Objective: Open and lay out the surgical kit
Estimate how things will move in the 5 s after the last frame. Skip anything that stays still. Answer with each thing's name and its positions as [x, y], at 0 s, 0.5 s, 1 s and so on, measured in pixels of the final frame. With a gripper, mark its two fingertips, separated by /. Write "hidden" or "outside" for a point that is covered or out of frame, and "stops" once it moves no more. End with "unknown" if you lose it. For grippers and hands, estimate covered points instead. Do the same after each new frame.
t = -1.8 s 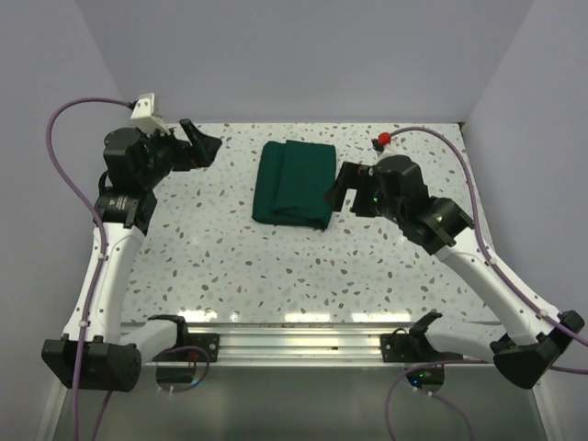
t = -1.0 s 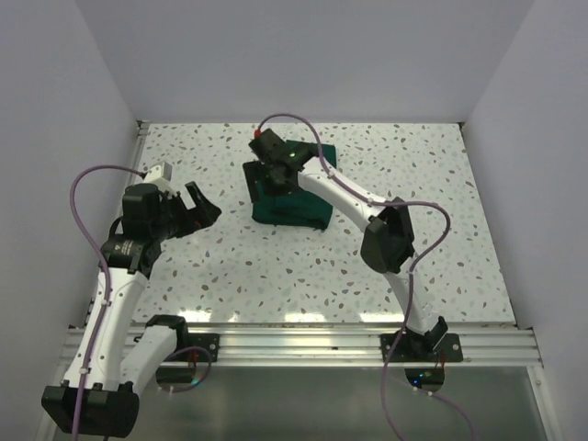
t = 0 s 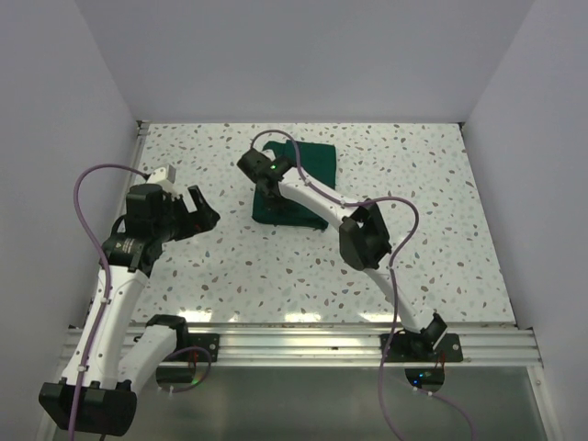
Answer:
green surgical cloth: [294, 185] [309, 184] [324, 184] [330, 184] [330, 184] [317, 185] [304, 186] stops
robot's left gripper: [189, 224]/[218, 216] [190, 215]/[218, 207] [237, 190]/[265, 189] [302, 199]/[328, 208] [308, 207]/[314, 209] [254, 177]/[257, 177] [196, 222]/[229, 218] [186, 251]/[219, 240] [184, 257]/[217, 245] [181, 262]/[214, 250] [180, 263]/[213, 252]
robot's right gripper: [280, 206]/[282, 205] [301, 194]/[302, 194] [371, 198]/[394, 203] [402, 205]/[433, 217] [406, 205]/[438, 218] [385, 180]/[417, 192] [358, 127]/[385, 138] [377, 143]/[395, 152] [378, 146]/[386, 150] [377, 147]/[394, 154] [384, 153]/[385, 153]

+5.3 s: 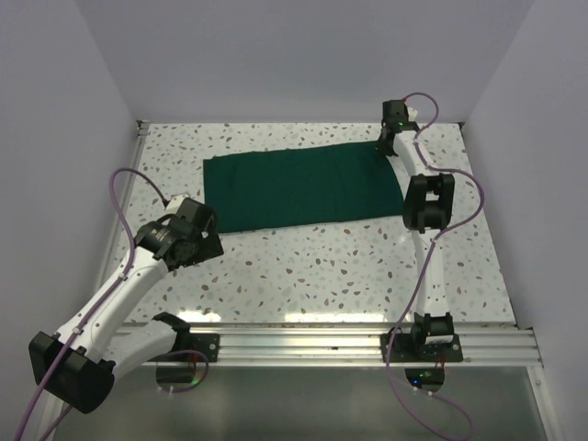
green surgical cloth: [304, 186] [305, 189] [304, 211] [300, 226] [301, 232] [307, 232] [307, 232] [307, 232] [305, 233] [283, 245] [281, 260]
robot's left gripper: [180, 263]/[213, 252] [181, 251]/[215, 242] [191, 231]/[225, 224] [211, 220]/[244, 215] [246, 218]/[277, 219] [309, 237]/[338, 246] [324, 264]/[348, 270] [339, 275]/[339, 275] [320, 262]/[320, 262] [271, 345]/[271, 345] [283, 354]/[320, 340]
robot's right gripper: [385, 153]/[385, 153] [378, 138]/[378, 138] [348, 207]/[348, 207] [354, 250]/[385, 253] [364, 236]/[398, 239] [367, 253]/[400, 257] [376, 258]/[409, 268] [377, 259]/[408, 269] [365, 267]/[393, 278] [359, 258]/[387, 269] [371, 240]/[397, 255]

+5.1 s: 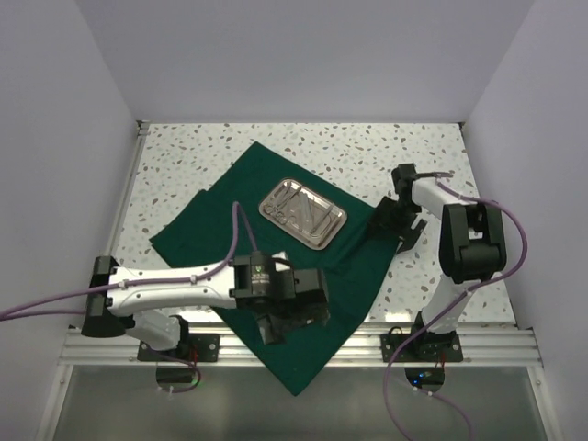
green surgical cloth: [280, 263] [280, 263] [280, 263] [280, 263] [280, 261] [287, 245] [299, 224] stops
steel instrument tray: [302, 214] [302, 214] [302, 214] [302, 214] [303, 212] [303, 197] [302, 175] stops
long ring-handled steel forceps: [286, 204] [286, 204] [286, 204] [286, 204] [286, 203] [285, 192] [284, 175] stops
small steel scissors: [279, 201] [279, 201] [279, 201] [279, 201] [279, 201] [279, 191] [277, 176] stops
robot's left gripper: [285, 338]/[321, 322] [239, 195]/[270, 185] [229, 156]/[254, 152] [240, 157]/[260, 156] [253, 164]/[253, 164] [240, 153]/[240, 153] [213, 153]/[230, 148] [181, 154]/[208, 144] [204, 270]/[229, 257] [212, 282]/[230, 270] [225, 282]/[225, 282]
robot's right gripper: [371, 236]/[397, 252] [380, 208]/[404, 228] [385, 231]/[407, 250] [385, 233]/[403, 249] [393, 249]/[394, 249] [400, 199]/[400, 199] [386, 157]/[399, 171] [403, 165]/[425, 185] [399, 231]/[426, 251] [394, 241]/[422, 261] [390, 242]/[419, 260]

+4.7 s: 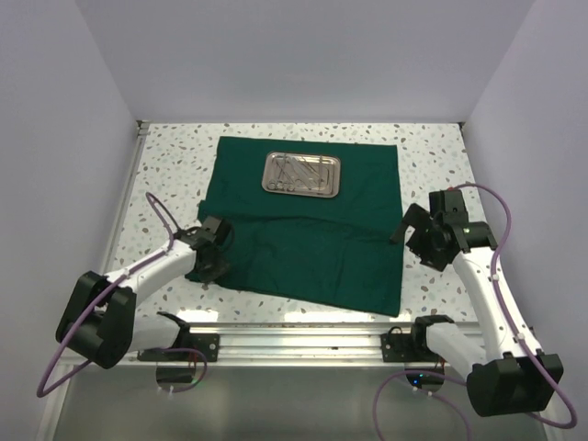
robot's left gripper: [216, 282]/[221, 279] [226, 297]/[226, 297] [210, 300]/[243, 287] [286, 166]/[289, 166] [280, 152]/[284, 152] [286, 160]/[291, 160] [280, 160]/[285, 161] [266, 144]/[282, 145] [268, 169]/[283, 168] [278, 163]/[288, 162] [283, 162]/[285, 162]
robot's right gripper: [392, 242]/[421, 261] [389, 237]/[418, 256] [389, 232]/[418, 250] [383, 205]/[412, 222] [395, 213]/[426, 230] [395, 213]/[427, 231] [394, 220]/[425, 238] [392, 222]/[423, 239] [391, 223]/[423, 239] stops

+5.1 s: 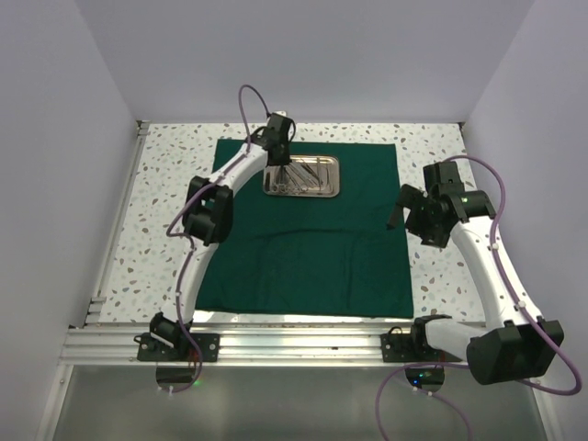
long ring-handled steel forceps: [282, 177] [282, 177] [282, 177] [280, 177] [277, 172] [248, 254] [250, 275] [251, 281] stops
robot's left gripper: [281, 162]/[284, 162] [277, 151]/[287, 150] [279, 178]/[287, 178] [282, 177]/[282, 177] [279, 169]/[279, 169] [250, 255]/[250, 255] [250, 274]/[252, 274] [250, 218]/[284, 217] [276, 173]/[296, 174] [277, 169]/[292, 169] [277, 168]/[286, 168]
robot's right gripper: [390, 227]/[422, 241] [391, 227]/[423, 241] [393, 234]/[425, 248] [393, 235]/[425, 249] [392, 235]/[424, 249] [383, 225]/[414, 238] [380, 220]/[410, 233] [382, 225]/[413, 238] [385, 230]/[415, 244] [388, 240]/[420, 254] [386, 239]/[417, 253]

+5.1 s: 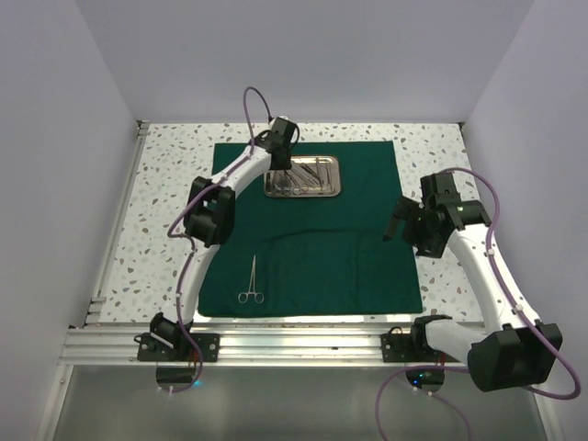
small steel scissors: [278, 179] [277, 180] [276, 180] [277, 181] [277, 181] [277, 181] [277, 181] [277, 182] [276, 182] [267, 192] [254, 215]
robot's left gripper: [275, 168]/[283, 168] [276, 172]/[280, 172] [279, 171]/[279, 171] [272, 167]/[274, 167] [272, 184]/[280, 185] [274, 180]/[281, 181] [275, 186]/[279, 186] [278, 188]/[279, 188] [277, 187]/[277, 187] [273, 178]/[274, 179] [256, 243]/[257, 243]
robot's right gripper: [385, 239]/[416, 252] [384, 235]/[415, 248] [382, 232]/[413, 245] [379, 222]/[409, 235] [379, 223]/[409, 236] [383, 230]/[414, 243] [383, 230]/[414, 244] [383, 229]/[414, 243] [383, 229]/[413, 243] [382, 229]/[412, 243] [380, 236]/[410, 249]

